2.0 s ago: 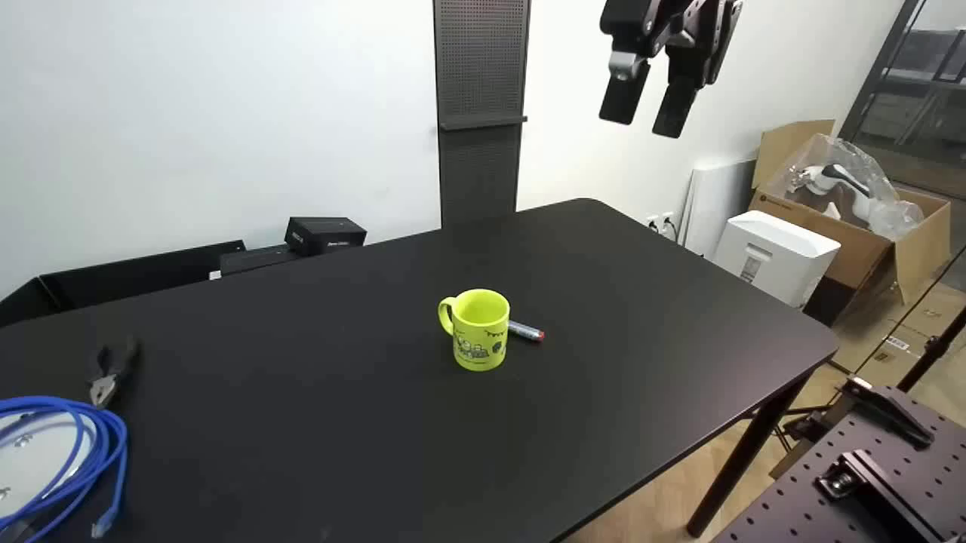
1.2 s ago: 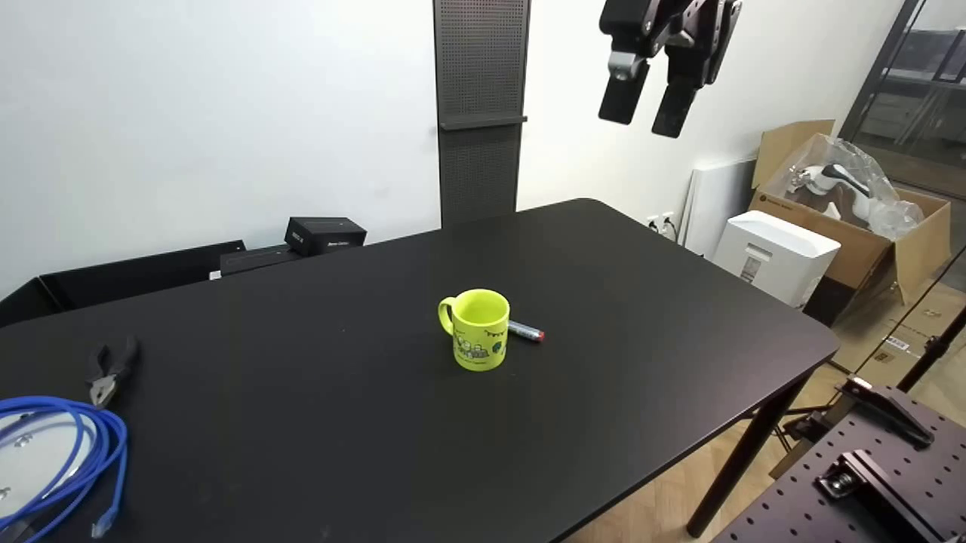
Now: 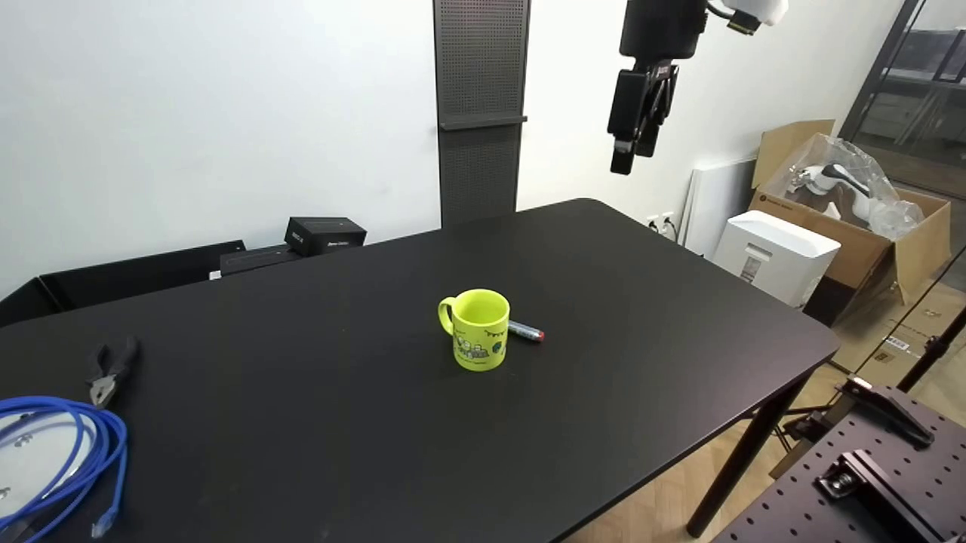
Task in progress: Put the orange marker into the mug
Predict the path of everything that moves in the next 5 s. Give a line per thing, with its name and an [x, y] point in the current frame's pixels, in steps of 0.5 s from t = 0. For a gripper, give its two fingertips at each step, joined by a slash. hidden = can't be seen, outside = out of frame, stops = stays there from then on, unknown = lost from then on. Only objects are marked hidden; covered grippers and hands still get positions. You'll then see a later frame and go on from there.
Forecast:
gripper: [642, 154]/[620, 171] [624, 156]/[603, 176] [552, 177]/[533, 207] [521, 221]/[501, 251] [526, 234]/[506, 264] [543, 254]/[524, 285] [562, 272]/[542, 302] [581, 278]/[563, 309] [584, 289]/[572, 322] [555, 288]/[539, 319] [542, 298]/[525, 329]

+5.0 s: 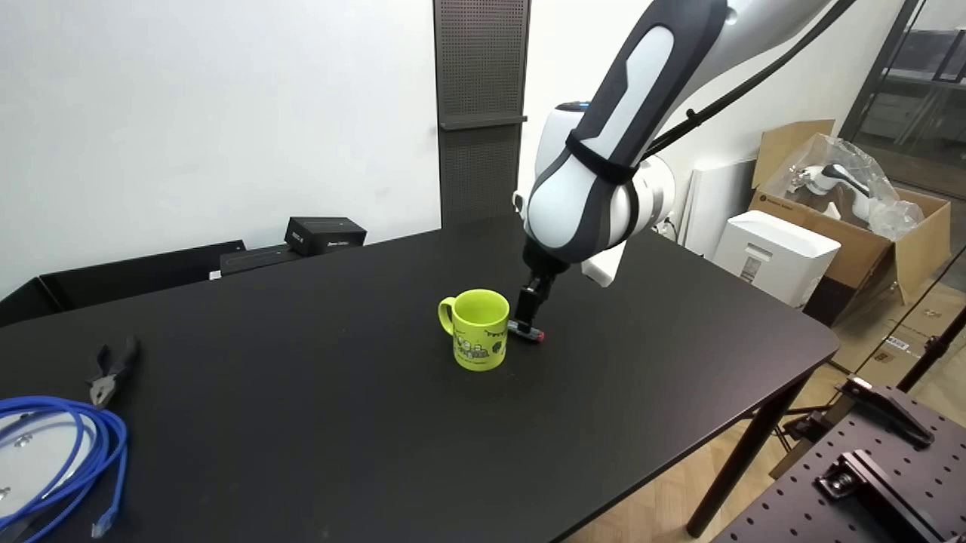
orange-capped marker: [512, 326] [512, 326] [512, 325] [512, 324] [515, 294] [530, 253] [524, 258] [516, 266] [510, 277] [506, 284] [504, 288]
gripper: [542, 298]/[525, 329] [537, 306]/[521, 337] [533, 320]/[520, 341] [526, 327]/[522, 334] [531, 299]/[526, 306] [549, 256]/[544, 262] [543, 250]/[539, 256] [537, 267]/[533, 272] [530, 278]/[525, 283] [524, 284]/[518, 290] [522, 288]/[515, 293]

